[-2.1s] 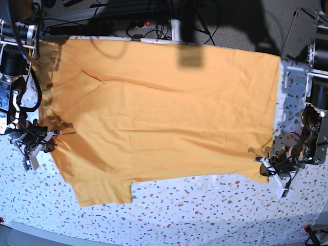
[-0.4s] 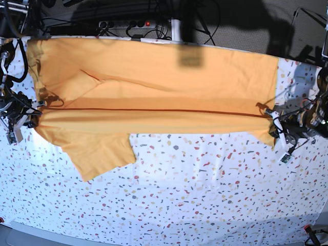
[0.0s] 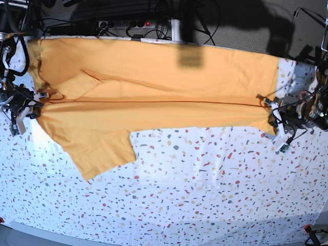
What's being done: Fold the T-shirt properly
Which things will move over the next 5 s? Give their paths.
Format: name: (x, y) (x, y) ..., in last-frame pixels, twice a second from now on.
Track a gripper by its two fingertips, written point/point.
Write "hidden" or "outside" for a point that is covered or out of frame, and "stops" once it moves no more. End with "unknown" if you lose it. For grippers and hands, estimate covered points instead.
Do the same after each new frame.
robot's left gripper: (271, 122)/(271, 122) (279, 123)/(268, 116) (294, 133)/(283, 127) (288, 152)/(276, 146) (288, 150)/(276, 144) (287, 148)/(275, 142) (283, 136)/(271, 131) (265, 130)/(254, 126) (275, 133)/(264, 128) (271, 125)/(260, 122) (264, 124)/(260, 123)
robot's right gripper: (40, 122)/(39, 122) (48, 108)/(33, 114) (35, 157)/(19, 159) (60, 182)/(47, 183) (91, 169)/(78, 173) (85, 161)/(72, 163) (78, 157)/(77, 157) stops

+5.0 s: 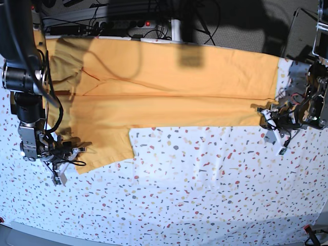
orange T-shirt: (143, 91) (143, 91) (145, 90) (147, 86) (148, 83) (149, 83) stops
robot's left gripper: (264, 124)/(260, 123) (269, 122)/(268, 122) (257, 127)/(257, 127) (268, 119)/(267, 119) (270, 97)/(270, 97) (272, 88)/(271, 88) (272, 85)/(271, 85) (278, 85)/(277, 84) (276, 83)/(275, 83) (277, 84)/(276, 83) (291, 89)/(279, 80)
robot's right gripper: (77, 156)/(77, 156) (72, 161)/(72, 161) (65, 150)/(64, 150) (45, 137)/(44, 137) (36, 121)/(35, 121) (41, 93)/(41, 93) (41, 82)/(41, 83) (42, 80)/(42, 80) (40, 68)/(39, 69) (36, 67)/(35, 68) (48, 63)/(33, 73)

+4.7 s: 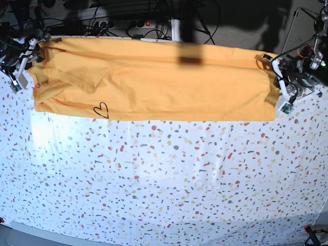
orange T-shirt: (150, 81) (150, 81) (154, 90) (157, 98) (163, 118) (158, 124) (153, 119) stops
robot's left gripper: (277, 84)/(276, 83) (296, 104)/(283, 97) (252, 102)/(240, 95) (240, 89)/(228, 84) (251, 122)/(240, 121) (235, 136)/(224, 134) (239, 143)/(228, 142) (274, 167)/(262, 166) (283, 136)/(274, 136) (267, 127)/(257, 127) (255, 124)/(253, 124)
robot's right gripper: (45, 64)/(34, 71) (52, 73)/(37, 83) (68, 94)/(52, 101) (84, 92)/(69, 96) (90, 118)/(76, 120) (90, 111)/(77, 111) (80, 113)/(67, 113) (78, 132)/(63, 137) (89, 122)/(74, 130) (98, 99)/(81, 112) (98, 99)/(81, 111)

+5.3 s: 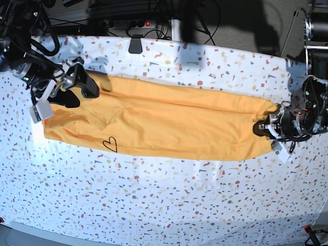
orange T-shirt: (153, 119) (145, 122) (126, 119) (121, 118) (116, 117) stops
robot's left gripper: (256, 130)/(255, 130) (243, 150)/(241, 150) (187, 149)/(186, 149) (169, 129)/(167, 129) (146, 132)/(145, 132) (141, 134)/(132, 132) (157, 131)/(146, 127) (163, 134)/(151, 130) (141, 122)/(130, 117) (119, 132)/(108, 125) (123, 122)/(112, 114)
robot's right gripper: (98, 98)/(81, 111) (97, 98)/(81, 111) (96, 99)/(78, 112) (94, 100)/(77, 112) (94, 100)/(77, 113) (94, 101)/(77, 113) (94, 101)/(77, 113) (94, 101)/(77, 113) (94, 102)/(77, 115) (94, 104)/(77, 116) (92, 112)/(74, 124)

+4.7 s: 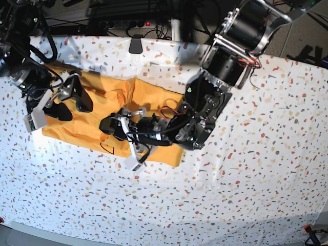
orange T-shirt: (114, 117) (114, 117) (114, 117) (114, 117) (114, 117) (115, 117) (116, 117) (131, 121) (149, 127) (164, 131) (174, 133)
robot's left gripper: (113, 130)/(103, 122) (116, 117)/(106, 110) (105, 115)/(96, 108) (117, 132)/(107, 124) (119, 131)/(109, 122) (145, 127)/(134, 118) (145, 119)/(134, 110) (146, 125)/(135, 117) (189, 144)/(178, 135) (235, 141)/(223, 134) (232, 128)/(221, 121)
robot's right gripper: (93, 109)/(75, 122) (92, 112)/(74, 124) (66, 127)/(48, 131) (32, 113)/(20, 111) (39, 112)/(30, 106) (64, 108)/(55, 103) (63, 107)/(63, 107) (80, 153)/(80, 153) (119, 163)/(118, 162) (144, 157)/(144, 157) (165, 166)/(164, 166)

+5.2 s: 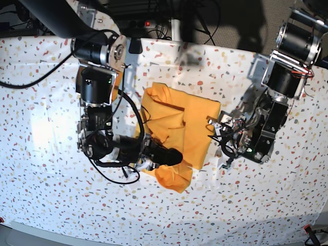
orange T-shirt: (177, 133) (177, 132) (176, 132) (175, 133) (176, 133) (176, 133) (193, 143) (189, 136) stops
robot's left gripper: (232, 128)/(220, 121) (253, 136)/(241, 128) (290, 159)/(278, 152) (276, 173)/(262, 166) (195, 147)/(182, 137) (177, 119)/(164, 110) (220, 133)/(208, 124) (227, 141)/(215, 133) (234, 163)/(220, 157) (277, 143)/(265, 143) (299, 91)/(285, 86)
robot's right gripper: (173, 168)/(172, 167) (180, 162)/(178, 161) (216, 160)/(209, 160) (189, 211)/(178, 215) (144, 180)/(134, 183) (152, 166)/(142, 170) (167, 135)/(158, 139) (174, 112)/(165, 119) (173, 138)/(164, 144) (124, 146)/(113, 149) (91, 97)/(80, 102)

